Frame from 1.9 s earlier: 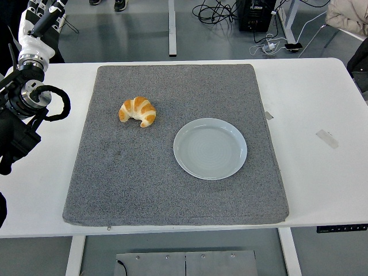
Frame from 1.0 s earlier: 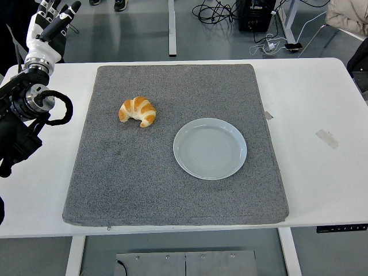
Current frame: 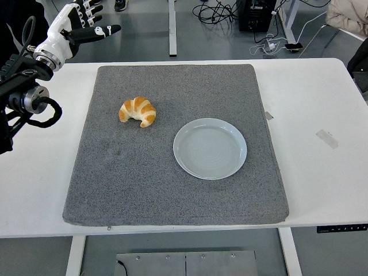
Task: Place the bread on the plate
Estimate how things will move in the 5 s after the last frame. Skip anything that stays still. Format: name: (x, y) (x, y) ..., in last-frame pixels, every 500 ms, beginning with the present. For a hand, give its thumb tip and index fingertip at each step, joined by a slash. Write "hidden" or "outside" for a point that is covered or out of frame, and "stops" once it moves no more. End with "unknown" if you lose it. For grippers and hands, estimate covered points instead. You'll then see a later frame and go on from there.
croissant: (137, 111) (137, 111) (137, 111) (137, 111) (138, 111) (138, 111) (138, 111) (138, 111) (138, 111) (137, 110) (140, 74)
white and black robot hand: (120, 28)/(97, 0) (127, 71)/(124, 29) (129, 108)/(143, 61) (125, 124)/(144, 81) (128, 121)/(148, 80) (130, 120)/(150, 81) (133, 122)/(153, 84) (134, 124)/(153, 89) (140, 123)/(153, 101) (140, 120)/(152, 103) (143, 84)/(155, 67)

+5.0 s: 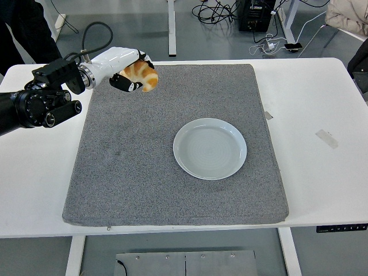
croissant: (139, 75) (158, 62) (195, 80) (208, 104) (212, 126) (205, 141) (209, 155) (212, 159) stops
white and black robot hand: (142, 85)/(154, 68) (160, 72)/(175, 54) (196, 90)/(213, 74) (208, 113)/(227, 98) (212, 133)/(230, 120) (204, 147)/(223, 135) (208, 162)/(230, 144) (212, 168)/(240, 145) (218, 159)/(248, 124) (214, 102)/(224, 51) (160, 39)/(140, 6)

